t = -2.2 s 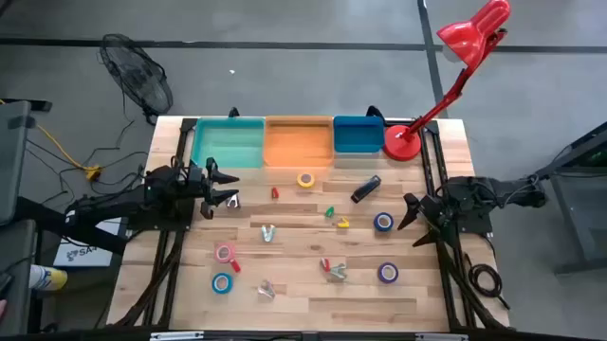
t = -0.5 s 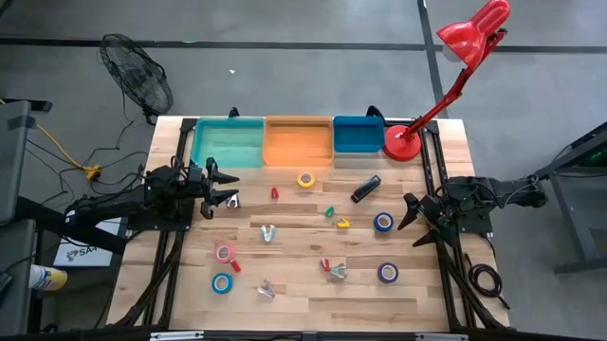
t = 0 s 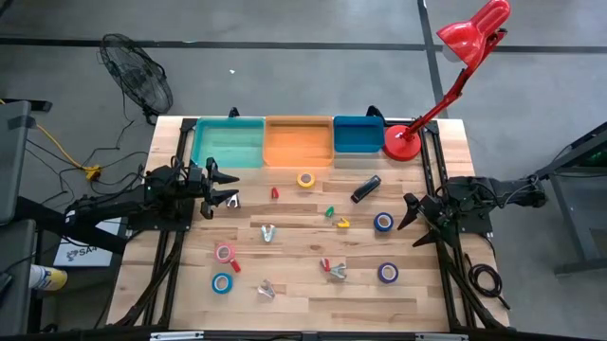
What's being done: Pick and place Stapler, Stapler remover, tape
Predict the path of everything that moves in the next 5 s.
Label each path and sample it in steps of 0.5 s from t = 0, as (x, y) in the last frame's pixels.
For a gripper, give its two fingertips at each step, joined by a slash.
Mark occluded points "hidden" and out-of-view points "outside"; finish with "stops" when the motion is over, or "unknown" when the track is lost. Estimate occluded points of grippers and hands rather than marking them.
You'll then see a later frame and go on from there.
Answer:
robot's right gripper: (413, 246)/(399, 231) (400, 232)/(391, 214) (395, 226)/(389, 206) (394, 222)/(389, 202) (388, 193)/(393, 174) (390, 187)/(394, 167) (395, 180)/(399, 160) (379, 169)/(391, 154) (370, 169)/(381, 153) (368, 177)/(373, 160) (369, 189)/(369, 172)

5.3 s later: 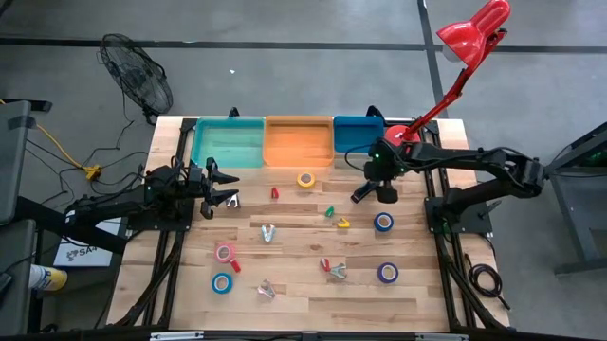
black stapler: (366, 189) (366, 189) (366, 189) (366, 189) (356, 162) (335, 146) (307, 138) (302, 141) (310, 147) (312, 151) (314, 152)
robot's right gripper: (371, 190)/(369, 173) (368, 196)/(364, 180) (370, 203)/(364, 188) (369, 199)/(367, 193) (351, 179)/(352, 172) (331, 147)/(333, 140) (303, 143)/(304, 137) (301, 148)/(302, 142) (309, 153)/(310, 146) (311, 156)/(312, 147) (313, 151)/(315, 139)

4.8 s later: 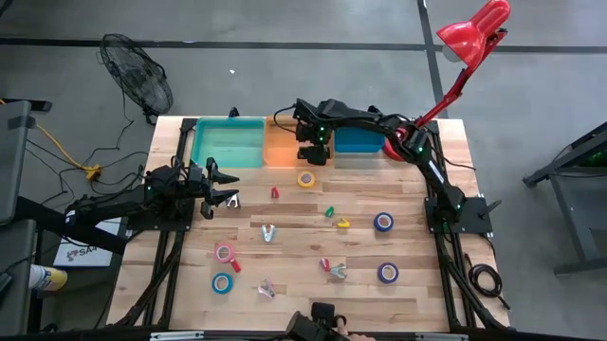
robot's right gripper: (314, 156)/(315, 144) (320, 150)/(322, 138) (330, 173)/(329, 160) (322, 196)/(320, 183) (337, 212)/(333, 199) (342, 216)/(334, 205) (339, 216)/(328, 207) (334, 217)/(323, 208) (332, 216)/(327, 212) (326, 207)/(324, 205) (317, 175)/(316, 172)

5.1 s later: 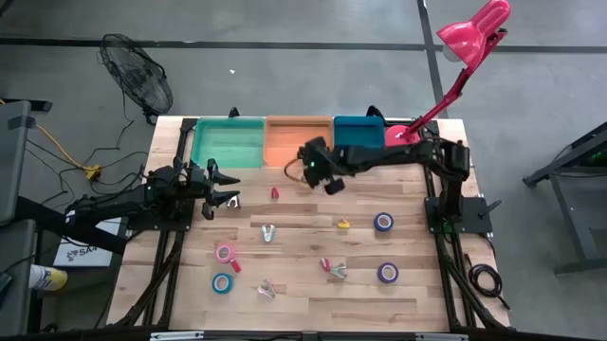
robot's right gripper: (316, 165)/(314, 162) (315, 139)/(315, 136) (317, 138)/(317, 135) (317, 140)/(318, 136) (319, 140)/(320, 134) (319, 142)/(321, 132) (327, 143)/(329, 133) (338, 181)/(339, 172) (340, 215)/(340, 206) (350, 230)/(352, 215) (350, 235)/(352, 220)

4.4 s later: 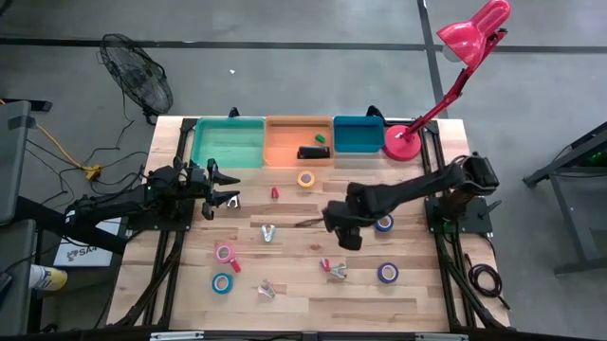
robot's right gripper: (347, 226)/(349, 212) (350, 236)/(352, 221) (346, 234)/(348, 220) (341, 232)/(343, 218) (342, 228)/(343, 222) (324, 210)/(324, 208) (313, 150)/(314, 147) (316, 134)/(317, 132) (316, 136)/(318, 131) (318, 142)/(321, 135) (337, 153)/(340, 144)

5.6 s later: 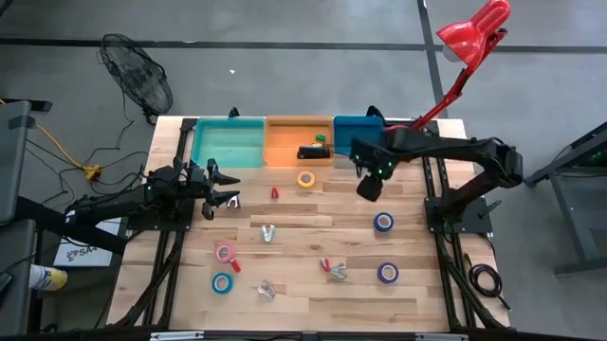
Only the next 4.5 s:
blue tape roll: (383, 222) (383, 222) hidden hidden hidden hidden hidden hidden (347, 126) (342, 124)
robot's right gripper: (370, 187)/(376, 178) (369, 210)/(376, 201) (379, 225)/(387, 217) (379, 226)/(387, 219) (374, 229)/(381, 222) (375, 223)/(376, 222) (355, 176)/(355, 174) (344, 138)/(345, 137) (339, 132)/(340, 131) (339, 136)/(340, 135)

